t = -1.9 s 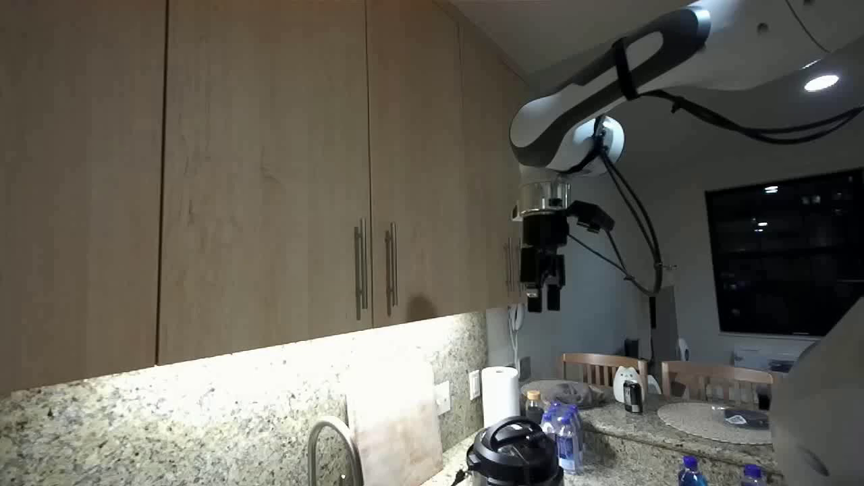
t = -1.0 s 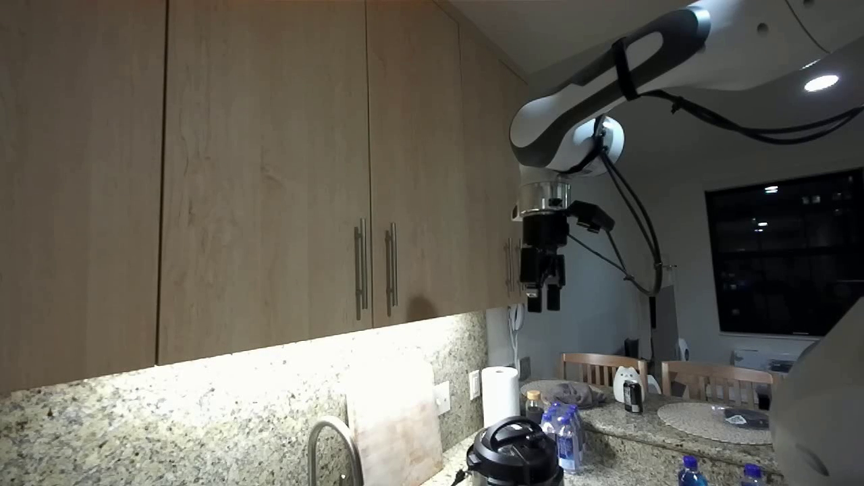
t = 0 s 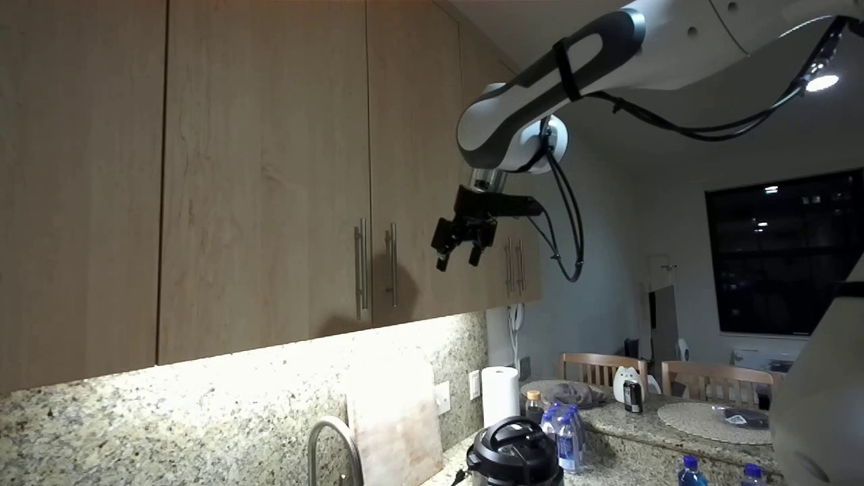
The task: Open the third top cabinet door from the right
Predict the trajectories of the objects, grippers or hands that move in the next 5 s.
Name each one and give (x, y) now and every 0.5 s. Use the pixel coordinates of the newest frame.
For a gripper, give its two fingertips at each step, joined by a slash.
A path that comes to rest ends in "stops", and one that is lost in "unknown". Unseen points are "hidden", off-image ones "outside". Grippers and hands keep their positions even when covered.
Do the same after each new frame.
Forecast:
gripper: (473, 265)/(444, 270) (441, 260)/(406, 260) (438, 261)/(402, 261) (434, 262)/(396, 262) (427, 256)/(391, 257) (426, 256)/(390, 257) (430, 252)/(395, 254) (421, 250)/(386, 253) (428, 256)/(394, 260) stops

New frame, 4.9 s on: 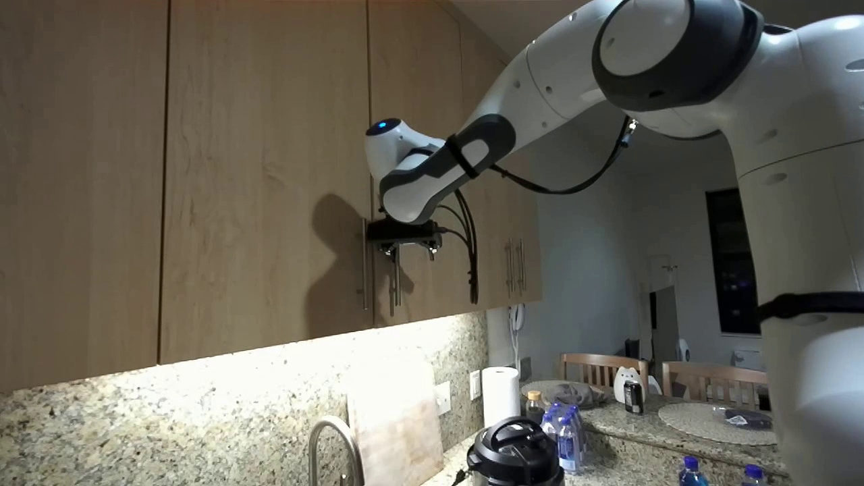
wooden cabinet door with metal handle: (421, 154) (424, 154) (426, 154) (431, 154) (435, 153) (439, 153) (446, 153) (453, 153) stops
gripper: (431, 257)/(397, 259) (433, 258)/(399, 259) (440, 259)/(405, 259) (452, 260)/(417, 259) (463, 258)/(427, 258) (470, 258)/(434, 258) (482, 258)/(446, 257) (495, 258)/(459, 257) (511, 260)/(475, 256) (510, 260)/(474, 256) (502, 260)/(465, 257)

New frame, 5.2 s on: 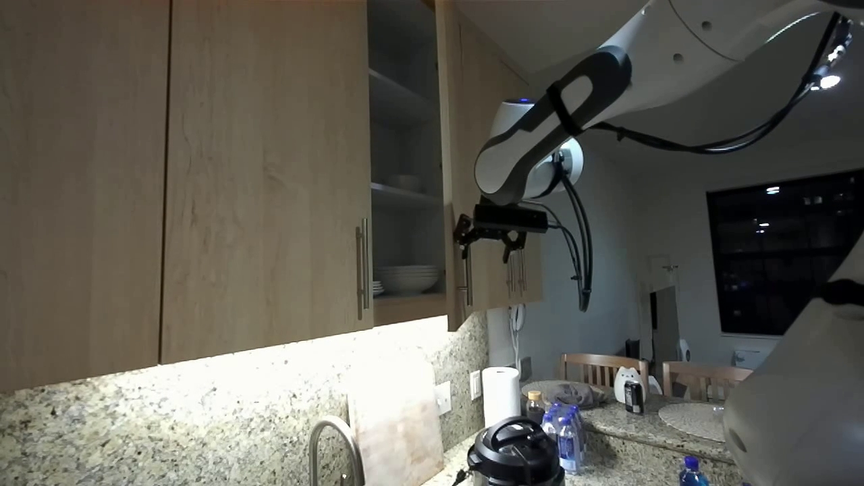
wooden cabinet door with metal handle: (455, 153) (460, 153) (465, 153) (470, 153) (475, 153) stops
gripper: (503, 260)/(466, 257) (511, 261)/(474, 257) (521, 262)/(484, 256) (532, 261)/(496, 256) (597, 261)/(563, 259) (663, 260)/(636, 260) (645, 252)/(624, 253) (626, 238)/(609, 244) (617, 224)/(606, 232) (566, 221)/(560, 230) (504, 217)/(498, 227)

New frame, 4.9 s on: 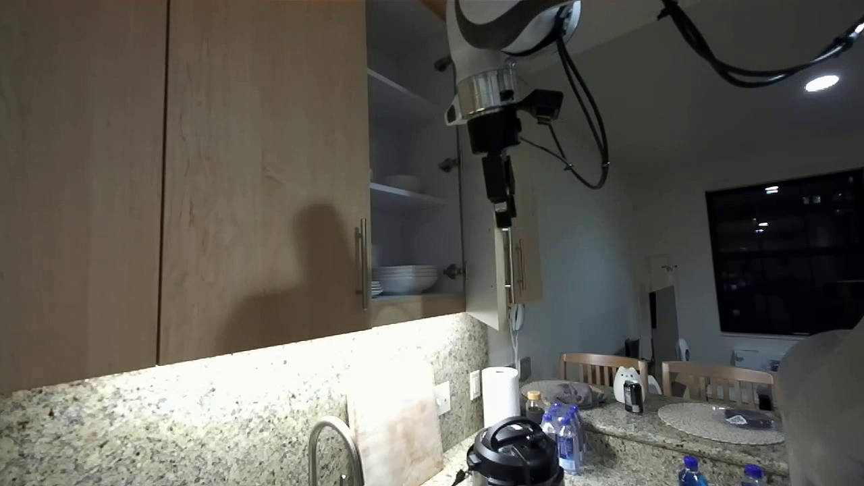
wooden cabinet door with metal handle: (478, 153) (478, 153) (479, 153) (479, 153) (481, 153) (495, 153) (510, 153) (519, 154) (519, 154) stops
gripper: (512, 217)/(506, 226) (454, 220)/(437, 233) (461, 222)/(432, 232) (474, 216)/(440, 220) (474, 214)/(439, 212) (499, 212)/(464, 212) (539, 212)/(504, 212) (589, 210)/(553, 212) (610, 218)/(573, 222) (625, 249)/(588, 256) (608, 283)/(569, 289)

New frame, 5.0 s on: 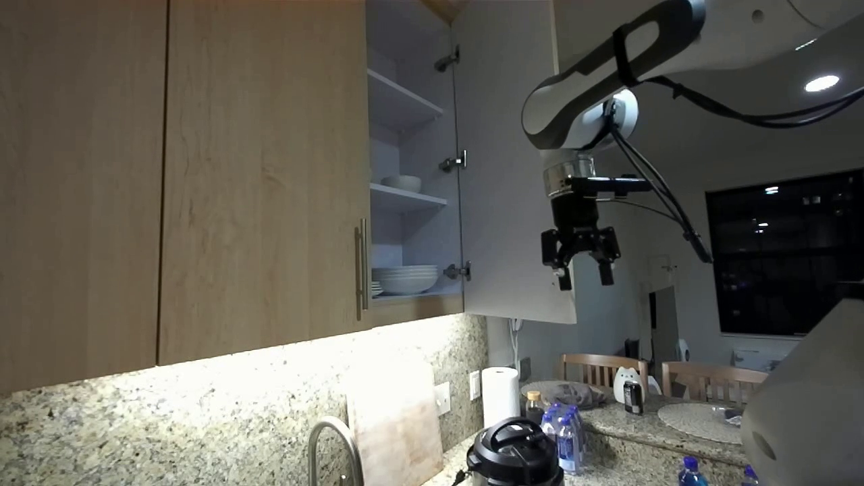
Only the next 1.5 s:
gripper: (608, 283)/(569, 289) (569, 277)/(536, 286) (533, 253)/(507, 260) (526, 255)/(503, 258)

